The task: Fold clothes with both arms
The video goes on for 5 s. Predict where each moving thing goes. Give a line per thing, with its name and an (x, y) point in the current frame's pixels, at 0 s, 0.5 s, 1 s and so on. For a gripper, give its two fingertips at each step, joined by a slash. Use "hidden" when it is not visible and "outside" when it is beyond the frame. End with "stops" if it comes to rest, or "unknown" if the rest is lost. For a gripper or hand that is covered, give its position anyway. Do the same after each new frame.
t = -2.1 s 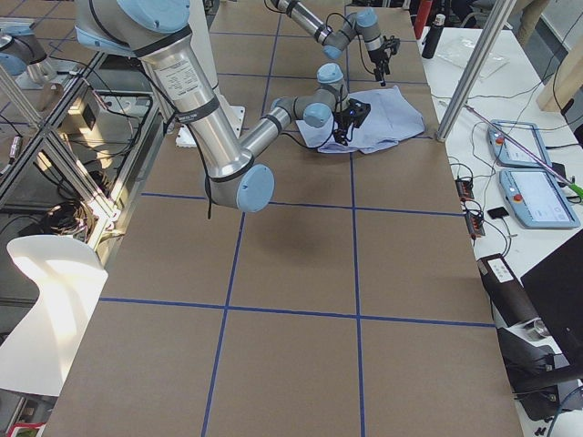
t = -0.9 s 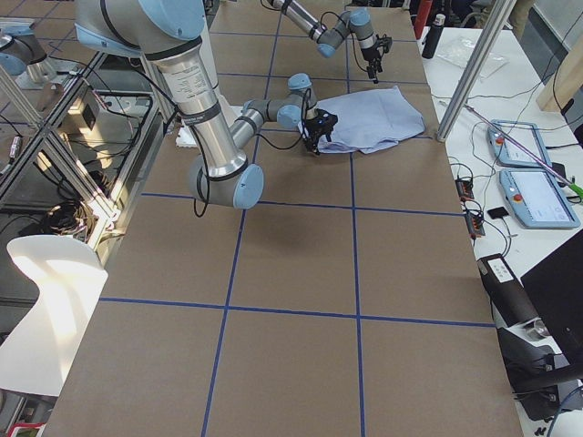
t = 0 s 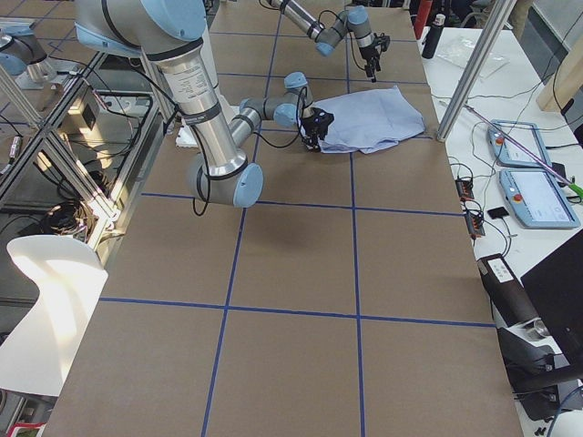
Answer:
light blue shirt: (363, 120) (364, 120) (364, 120) (364, 120) (364, 120) (364, 120) (358, 121) (353, 122) (339, 126) (325, 130) (316, 133)
robot's left gripper: (378, 72)/(374, 83) (375, 72)/(371, 82) (330, 79)/(327, 83) (294, 95)/(295, 97) (289, 106)/(291, 108) (290, 109)/(292, 112) (292, 111)/(293, 111) (291, 105)/(291, 105) (276, 78)/(276, 78) (274, 71)/(274, 71) (306, 85)/(306, 85)
robot's right gripper: (324, 146)/(319, 151) (321, 142)/(320, 142) (318, 135)/(317, 136) (318, 135)/(318, 135) (319, 134)/(318, 135) (318, 134)/(318, 135) (318, 134)/(318, 135) (306, 130)/(305, 131) (271, 113)/(271, 113) (275, 111)/(274, 111) (302, 119)/(302, 119)

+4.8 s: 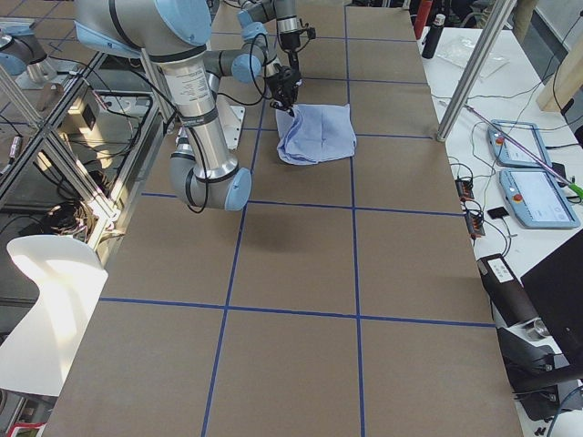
light blue shirt: (314, 133) (319, 133) (324, 133) (328, 133) stops
robot's left gripper: (296, 82)/(296, 82) (322, 91)/(322, 91) (339, 101)/(339, 102) (346, 104)/(346, 104) (350, 105)/(349, 106) (355, 82)/(351, 90) (356, 52)/(348, 60) (357, 32)/(347, 41) (350, 13)/(343, 20) outside/(329, 5) outside/(318, 4)
robot's right gripper: (293, 115)/(293, 116) (320, 126)/(319, 127) (338, 129)/(337, 130) (351, 135)/(351, 136) (357, 131)/(350, 141) (367, 124)/(358, 139) (358, 154)/(353, 172) (337, 215)/(338, 240) (294, 264)/(296, 295) (282, 272)/(282, 304) (282, 272)/(282, 304)

